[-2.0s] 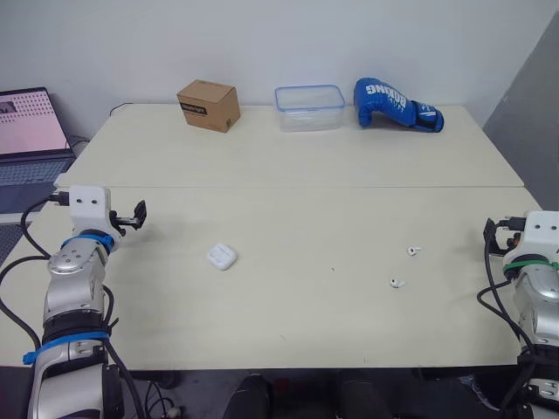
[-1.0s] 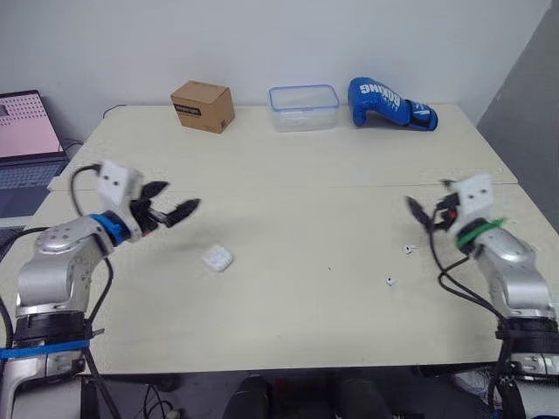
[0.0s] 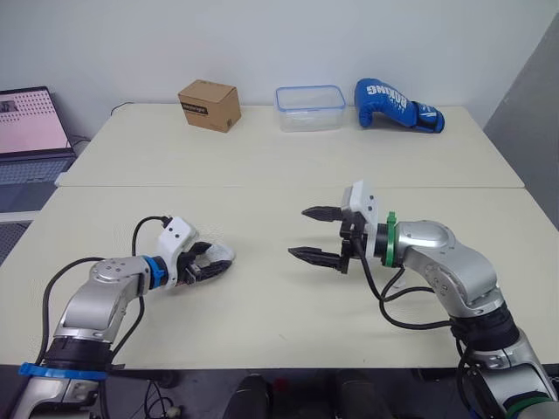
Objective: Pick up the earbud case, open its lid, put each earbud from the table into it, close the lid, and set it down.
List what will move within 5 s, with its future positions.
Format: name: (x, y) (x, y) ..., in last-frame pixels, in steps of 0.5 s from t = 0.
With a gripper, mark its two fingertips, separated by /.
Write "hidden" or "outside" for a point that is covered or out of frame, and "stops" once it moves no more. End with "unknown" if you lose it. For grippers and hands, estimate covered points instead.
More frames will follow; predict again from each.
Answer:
white earbud case: (220, 256) (254, 187) (293, 198) (306, 193) (318, 194) (311, 214) (304, 216) (304, 214) (298, 199) (290, 182) (282, 164)
left gripper: (231, 262)/(212, 244) (264, 202)/(252, 172) (294, 219)/(295, 182) (300, 222)/(299, 181) (302, 226)/(300, 187) (299, 222)/(298, 201) (301, 223)/(302, 205) (305, 222)/(304, 207) (301, 209)/(297, 197) (296, 193)/(287, 183) (290, 176)/(277, 169)
right gripper: (287, 251)/(301, 212) (293, 215)/(310, 198) (275, 213)/(292, 197) (288, 203)/(304, 195) (303, 203)/(316, 197) (302, 225)/(310, 215) (296, 226)/(304, 216) (295, 227)/(303, 205) (316, 240)/(326, 214) (342, 256)/(354, 228) (369, 271)/(383, 243)

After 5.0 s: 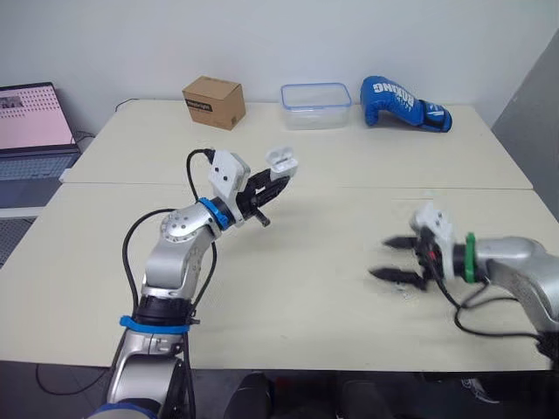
white earbud case: (282, 164) (275, 166) (280, 171) (279, 175) (284, 176) (284, 180) (293, 181) (307, 176) (312, 176) stops
white earbud: (402, 286) (397, 283) (398, 285) (447, 292) (483, 297) (494, 298) (407, 216) (315, 160) (309, 166) (312, 169) hidden
white earbud: hidden (412, 251) (414, 252) (426, 258) (427, 259) (425, 258) (424, 258) (426, 258) hidden hidden hidden
left gripper: (290, 176)/(277, 169) (284, 178)/(270, 172) (288, 182)/(275, 175) (287, 186)/(274, 180) (292, 187)/(279, 181) (292, 191)/(279, 185) (302, 193)/(289, 186) (315, 188)/(301, 181) (319, 188)/(306, 180) stops
right gripper: (369, 271)/(383, 243) (389, 303)/(392, 265) (393, 292)/(391, 278) (443, 299)/(442, 289) (480, 304)/(479, 296) (491, 304)/(490, 296) (400, 222)/(406, 213) (307, 164)/(318, 157) (300, 170)/(311, 163) (303, 172)/(317, 165) (301, 171)/(323, 162)

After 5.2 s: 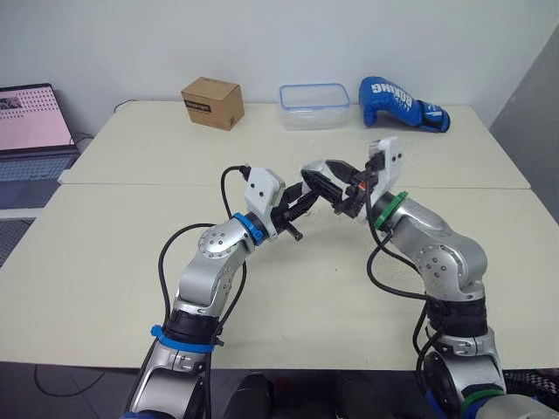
white earbud case: (314, 176) (272, 164) (215, 165) (222, 167) (231, 171) (240, 175) (244, 176) (247, 178) stops
white earbud: hidden (301, 211) hidden hidden hidden (438, 265) (444, 275) (450, 284) (455, 293) (442, 304) (437, 305)
left gripper: (320, 190)/(307, 182) (280, 175)/(266, 170) (226, 176)/(211, 171) (232, 178)/(218, 173) (241, 181)/(227, 176) (250, 185)/(236, 180) (253, 187)/(239, 181) (256, 188)/(242, 183) stops
right gripper: (300, 171)/(326, 161) (311, 155)/(336, 146) (289, 211)/(312, 194) (297, 222)/(312, 209) (366, 246)/(374, 235) (435, 271)/(437, 261) (437, 272)/(439, 264) (438, 273)/(441, 267) (440, 275)/(443, 271) (439, 291)/(441, 287) (437, 266)/(440, 262)

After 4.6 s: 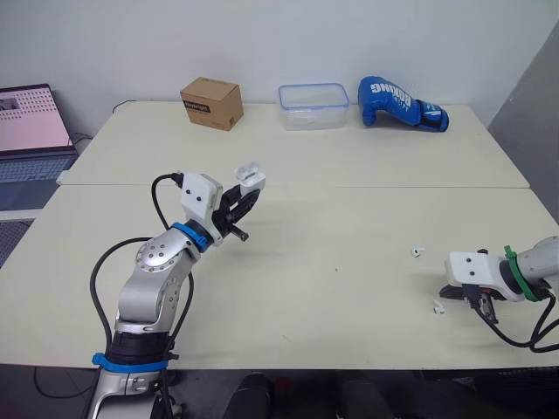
right gripper: (438, 294)/(441, 290) (437, 259)/(439, 255) (426, 279)/(429, 275) (419, 295)/(422, 291) (429, 296)/(431, 292) (438, 302)/(439, 298) (448, 298)/(448, 294) (449, 302)/(447, 283) (439, 326)/(435, 288) (432, 320)/(431, 291) (426, 313)/(427, 294)

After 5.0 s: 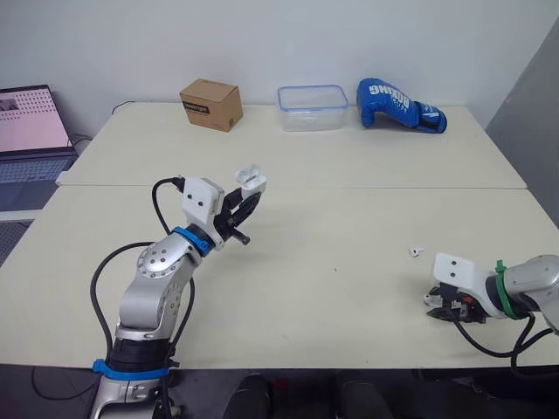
white earbud case: (252, 182) (253, 183) (254, 185) (255, 190) (259, 191) (274, 178) (288, 166) (297, 161) (300, 162) (305, 162) (305, 167)
white earbud: (431, 300) (432, 301) (432, 301) (431, 301) (421, 288) (375, 226) (329, 164) (308, 143) (304, 151) hidden hidden
left gripper: (261, 193)/(246, 187) (262, 193)/(247, 187) (263, 196)/(249, 190) (264, 200)/(250, 195) (268, 202)/(254, 197) (283, 189)/(269, 184) (298, 177)/(283, 172) (306, 173)/(291, 167) (310, 175)/(295, 167) (313, 176)/(298, 168) (316, 179)/(300, 171)
right gripper: (426, 313)/(427, 294) (428, 313)/(428, 294) (428, 313)/(428, 294) (426, 311)/(427, 295) (414, 296)/(417, 283) (368, 230)/(373, 221) (321, 165)/(329, 159) (300, 143)/(310, 138) (297, 150)/(307, 144) (291, 157)/(316, 146) (294, 151)/(317, 143)

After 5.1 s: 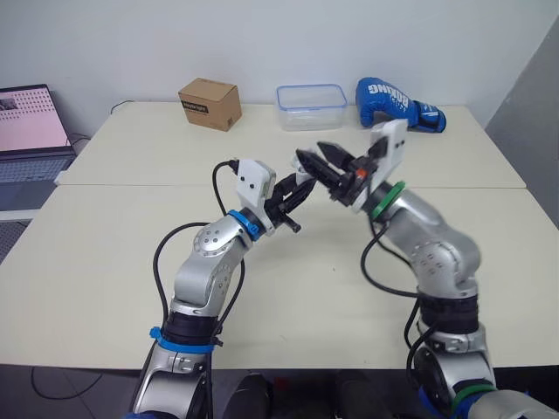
white earbud case: (305, 168) (292, 186) (294, 183) (291, 182) (291, 183) (293, 183) (300, 178) (309, 174) (311, 175) (314, 181) (328, 204)
white earbud: hidden (287, 187) (291, 184) (287, 182) (287, 184) (289, 183) (296, 179) (304, 175) (305, 177) (307, 178) hidden
white earbud: hidden (414, 251) (415, 252) (415, 251) (415, 251) (380, 214) (325, 154) (322, 153) (320, 165) (318, 175) hidden
left gripper: (316, 179)/(300, 172) (299, 198)/(285, 191) (302, 196)/(287, 189) (300, 193)/(285, 187) (299, 195)/(285, 188) (301, 194)/(286, 187) (309, 189)/(294, 183) (317, 186)/(301, 179) (318, 188)/(303, 181) (322, 194)/(306, 185) (332, 215)/(317, 204)
right gripper: (295, 150)/(317, 142) (398, 227)/(413, 208) (415, 253)/(411, 229) (420, 264)/(408, 241) (417, 260)/(411, 247) (377, 219)/(379, 211) (318, 158)/(327, 149) (314, 157)/(324, 149) (314, 170)/(325, 158) (314, 182)/(326, 167) (317, 187)/(325, 179)

